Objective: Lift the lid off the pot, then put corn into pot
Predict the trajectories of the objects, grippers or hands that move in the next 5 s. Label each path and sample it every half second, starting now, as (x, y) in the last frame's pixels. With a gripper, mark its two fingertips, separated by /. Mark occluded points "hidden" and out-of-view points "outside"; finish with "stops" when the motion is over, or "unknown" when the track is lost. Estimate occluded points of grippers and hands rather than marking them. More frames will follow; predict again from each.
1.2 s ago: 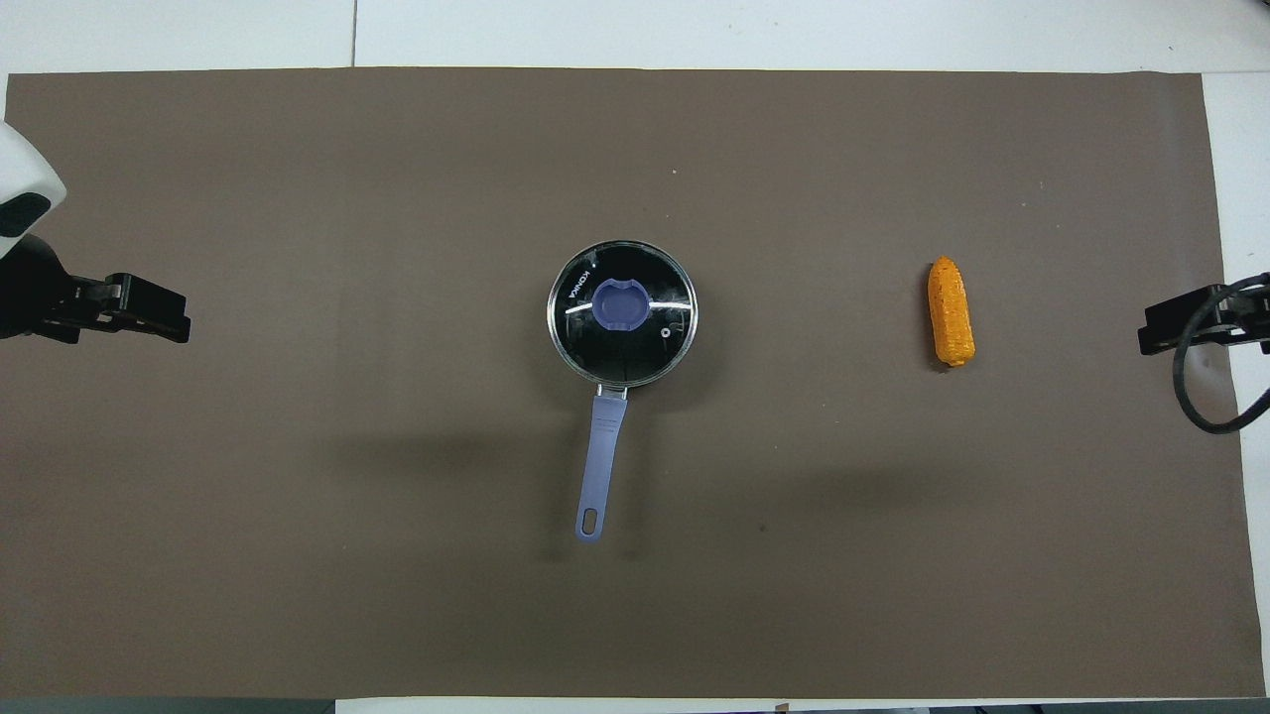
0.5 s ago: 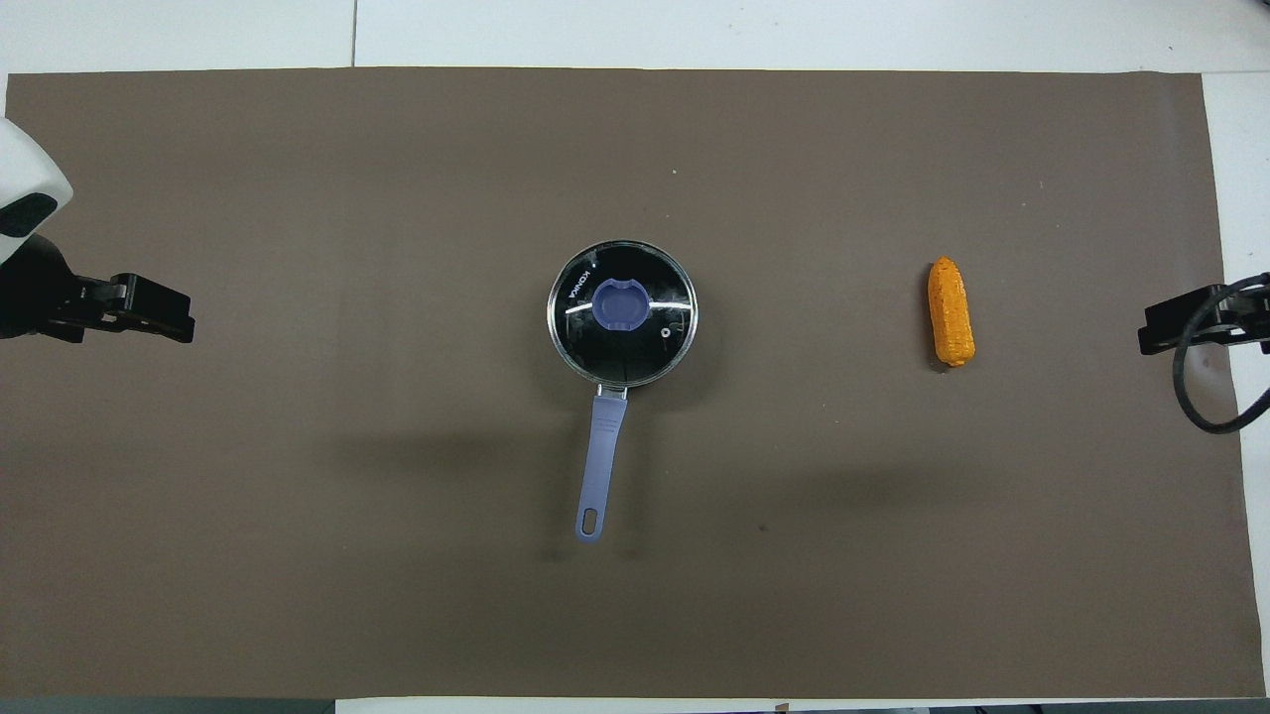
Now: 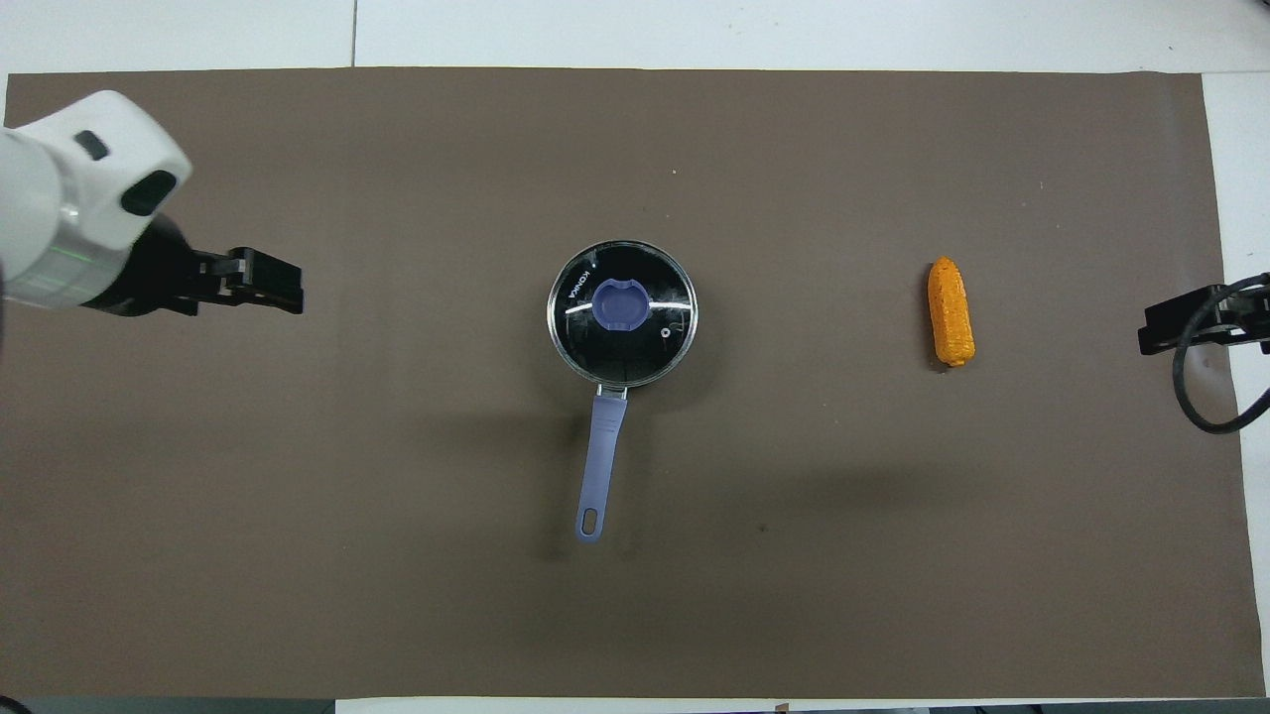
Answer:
robot's left gripper: (285, 297)/(187, 301) (561, 272)/(472, 277) (649, 302)/(568, 300) (668, 307)/(588, 304) (666, 298)/(587, 297) (660, 297)/(582, 296) (659, 297)/(582, 296) (655, 295)/(581, 293) (647, 294)/(592, 293) (647, 294)/(592, 293) (641, 290)/(582, 290)
robot's right gripper: (1264, 340)/(1150, 341) (1264, 340)/(1150, 341) (1264, 340)/(1150, 341) (1264, 340)/(1149, 341) (1265, 353)/(1151, 356) outside/(1173, 355) outside/(1199, 387) (1145, 285)/(1043, 299) (994, 282)/(917, 293) (986, 326)/(915, 332) (983, 322)/(921, 326)

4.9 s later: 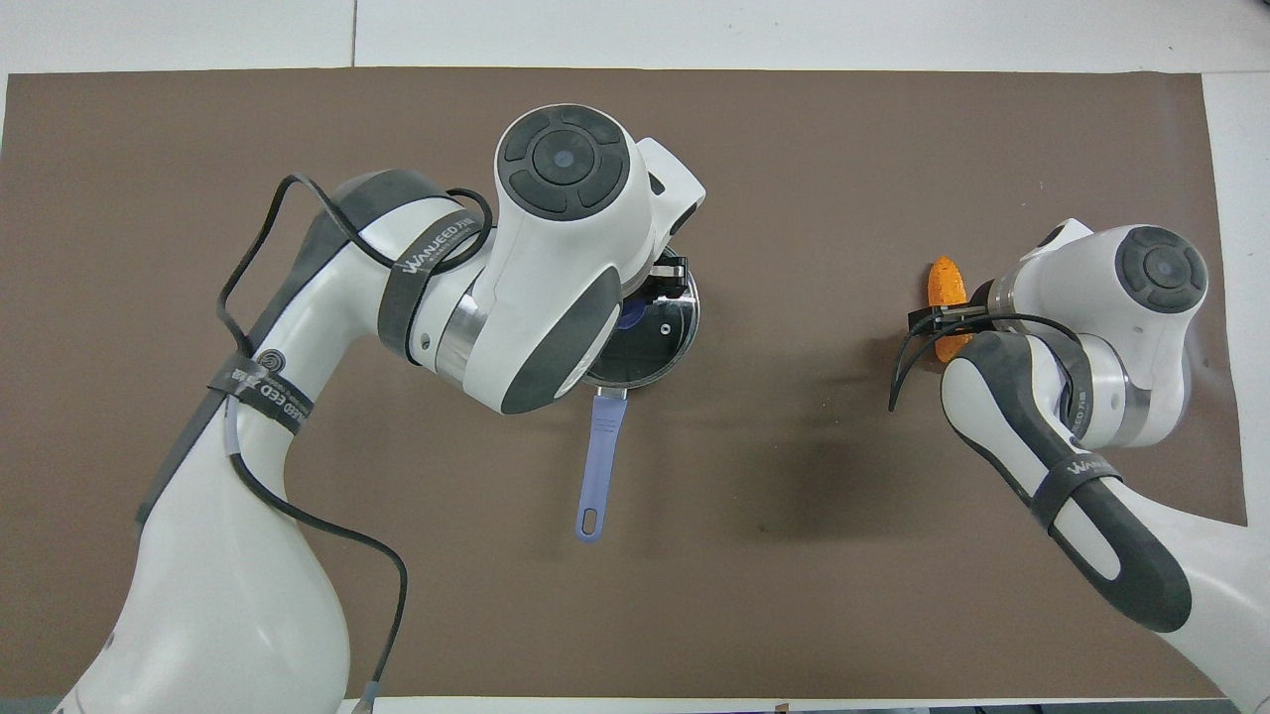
glass lid with blue knob: (623, 309) (464, 277) (221, 276) (185, 315) (213, 337) (228, 343) stops
orange corn cob: (950, 311) (946, 282) (772, 246) hidden hidden (615, 317) stops
robot's left gripper: (644, 290)/(586, 290) (482, 249)/(415, 256) (197, 252)/(133, 255) (188, 296)/(133, 300) (218, 320)/(167, 323) (232, 327)/(178, 329) (213, 298)/(138, 297) (171, 275)/(81, 277) (187, 301)/(88, 307) (174, 320)/(68, 323) (174, 320)/(68, 325)
robot's right gripper: (987, 322)/(920, 326) (972, 289)/(941, 292) (727, 288)/(692, 290) (634, 299)/(604, 300) (639, 312)/(593, 312) (774, 265)/(688, 264) (1091, 277)/(983, 278) (1186, 317)/(1074, 314) (1194, 323)/(1085, 318) (1220, 324)/(1110, 316) (1249, 318)/(1140, 315)

